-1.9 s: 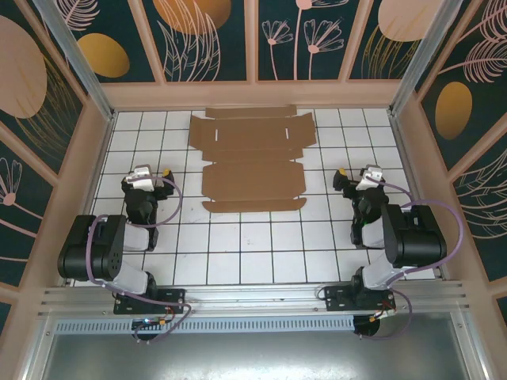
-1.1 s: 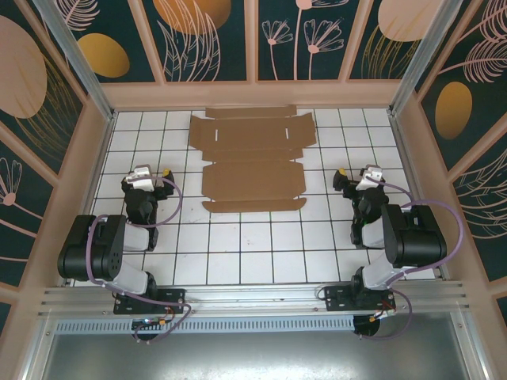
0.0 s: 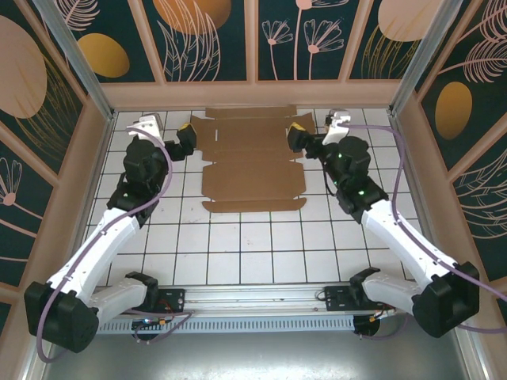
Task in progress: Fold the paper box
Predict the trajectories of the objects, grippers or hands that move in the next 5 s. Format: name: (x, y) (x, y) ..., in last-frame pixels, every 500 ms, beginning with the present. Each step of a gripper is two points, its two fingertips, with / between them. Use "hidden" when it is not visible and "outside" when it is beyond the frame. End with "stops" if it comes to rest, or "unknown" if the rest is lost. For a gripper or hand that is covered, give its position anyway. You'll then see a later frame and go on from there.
brown cardboard box blank: (253, 159) (253, 159) (253, 159) (261, 159) (269, 174) (269, 181) (269, 185) (265, 188) (253, 201) stops
robot's left gripper: (155, 130)/(186, 125) (201, 163)/(209, 161) (227, 186)/(227, 186) (227, 180)/(227, 180) (223, 170)/(224, 170) (222, 174)/(223, 173) (231, 198)/(231, 198) (221, 192)/(221, 192) (210, 188)/(210, 188) (216, 191)/(216, 191) (220, 191)/(220, 191)
robot's right gripper: (295, 125)/(325, 123) (286, 162)/(299, 162) (289, 170)/(289, 170) (293, 177)/(293, 177) (270, 210)/(270, 210) (263, 194)/(263, 194) (294, 198)/(294, 198) (281, 205)/(281, 205) (259, 216)/(264, 216) (281, 175)/(300, 178) (308, 194)/(323, 204)

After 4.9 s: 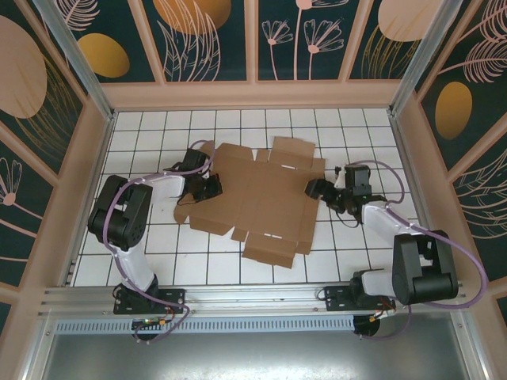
brown cardboard box blank: (254, 200) (255, 200) (254, 202) (254, 205) (251, 204) (250, 203) (250, 203) (251, 204) (249, 204) (247, 205) (245, 205)
robot's left gripper: (220, 191)/(220, 191) (221, 192)/(221, 192) (215, 206)/(215, 206) (215, 198)/(215, 198) (218, 197)/(218, 197) (217, 196)/(217, 196) (216, 196)/(216, 196) (216, 196)/(216, 196) (215, 195)/(215, 195) (215, 194)/(215, 194) (217, 202)/(217, 202)
robot's right gripper: (308, 189)/(325, 198) (303, 196)/(316, 207) (300, 189)/(311, 201) (301, 191)/(311, 201) (299, 192)/(305, 199) (299, 194)/(304, 198) (296, 197)/(304, 200) (303, 202)/(304, 203) (300, 200)/(302, 202) (301, 204)/(302, 204) (299, 192)/(300, 192)

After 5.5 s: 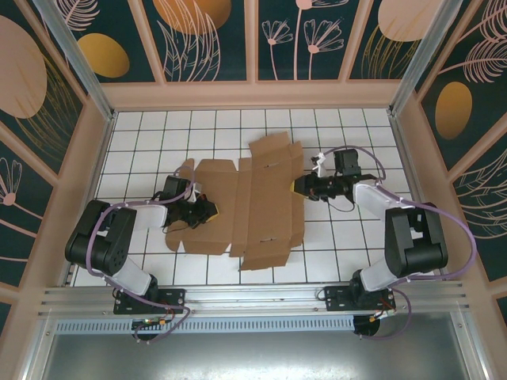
brown cardboard box blank: (243, 206) (239, 208) (236, 209) (232, 208) (238, 204) (243, 201) (240, 202) (241, 201) (246, 201) (250, 196) (257, 193)
robot's left gripper: (218, 213)/(218, 213) (218, 213)/(218, 212) (218, 212)/(218, 212) (219, 214)/(219, 214) (200, 196)/(200, 196) (193, 198)/(193, 198) (194, 195)/(194, 195) (194, 194)/(194, 194) (196, 194)/(196, 194) (200, 196)/(200, 196) (217, 208)/(217, 208)
robot's right gripper: (290, 189)/(293, 190) (288, 193)/(291, 195) (286, 192)/(290, 194) (280, 191)/(283, 193) (294, 195)/(294, 195) (297, 187)/(299, 187) (289, 192)/(295, 196) (293, 195)/(300, 198) (293, 198)/(298, 201) (297, 186)/(298, 186) (301, 167)/(302, 167)

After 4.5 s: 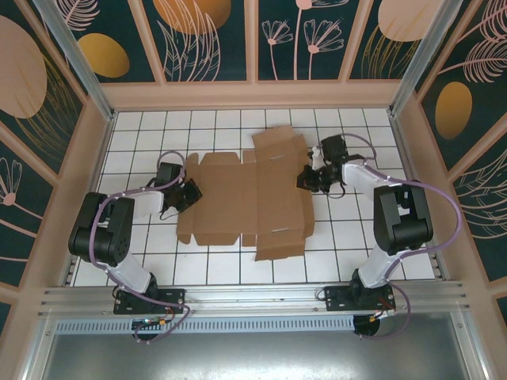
brown cardboard box blank: (250, 196) (257, 193) (262, 191) (256, 201) (254, 207) (254, 205) (256, 198) (263, 193) (266, 192) (261, 197) (254, 204)
robot's left gripper: (200, 196)/(200, 196) (217, 208)/(217, 208) (228, 216)/(228, 216) (231, 216)/(231, 216) (231, 216)/(231, 216) (229, 214)/(230, 214) (225, 214)/(225, 214) (223, 214)/(224, 214) (221, 213)/(222, 213) (220, 213)/(220, 213) (212, 214)/(214, 213)
robot's right gripper: (297, 186)/(298, 186) (301, 168)/(302, 168) (289, 158)/(291, 157) (257, 176)/(262, 173) (243, 194)/(248, 191) (243, 188)/(248, 184) (271, 164)/(275, 161) (282, 159)/(287, 155) (290, 159)/(293, 156) (295, 161)/(298, 158) (292, 185)/(296, 183)

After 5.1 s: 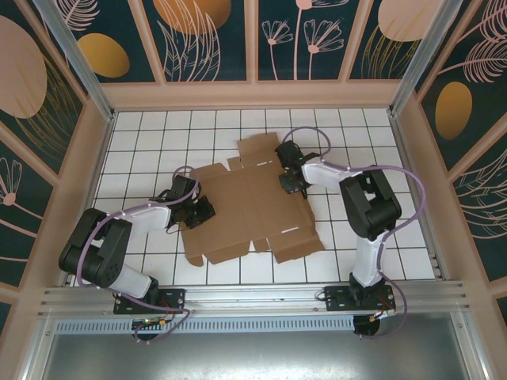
brown cardboard box blank: (253, 205) (253, 206) (250, 205) (251, 204) (253, 204) (252, 198) (243, 201) (240, 209) (240, 212) stops
robot's left gripper: (212, 214)/(213, 213) (211, 213)/(211, 213) (209, 213)/(209, 213) (209, 213)/(209, 213) (209, 213)/(209, 213) (211, 223)/(211, 223) (234, 236)/(237, 236) (243, 202)/(246, 202) (226, 215)/(226, 215) (231, 221)/(231, 221) (247, 172)/(247, 172)
robot's right gripper: (292, 186)/(299, 183) (301, 193)/(308, 193) (297, 191)/(299, 190) (294, 191)/(301, 189) (301, 197)/(312, 197) (294, 175)/(306, 174) (259, 160)/(270, 157) (282, 148)/(291, 147) (286, 184)/(292, 183) (283, 180)/(289, 179) (288, 170)/(297, 170)

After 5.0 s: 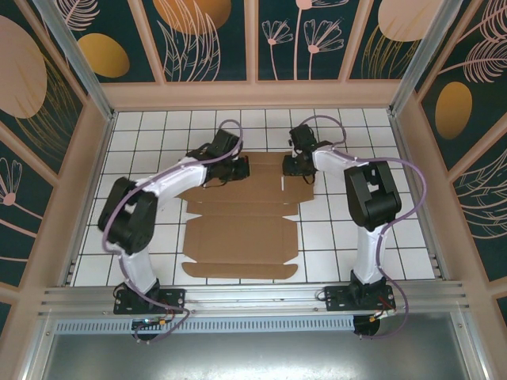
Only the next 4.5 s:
robot's left gripper: (246, 172)/(246, 172) (254, 171)/(255, 171) (257, 168)/(257, 168) (258, 168)/(258, 168) (258, 168)/(258, 168) (258, 168)/(258, 168) (256, 162)/(256, 162) (244, 185)/(244, 185) stops
robot's right gripper: (288, 170)/(297, 170) (290, 163)/(302, 165) (290, 158)/(303, 161) (289, 149)/(300, 153) (276, 148)/(286, 150) (272, 148)/(282, 151) (302, 141)/(313, 145) (310, 176)/(320, 182) (297, 174)/(303, 180) (294, 167)/(297, 169)

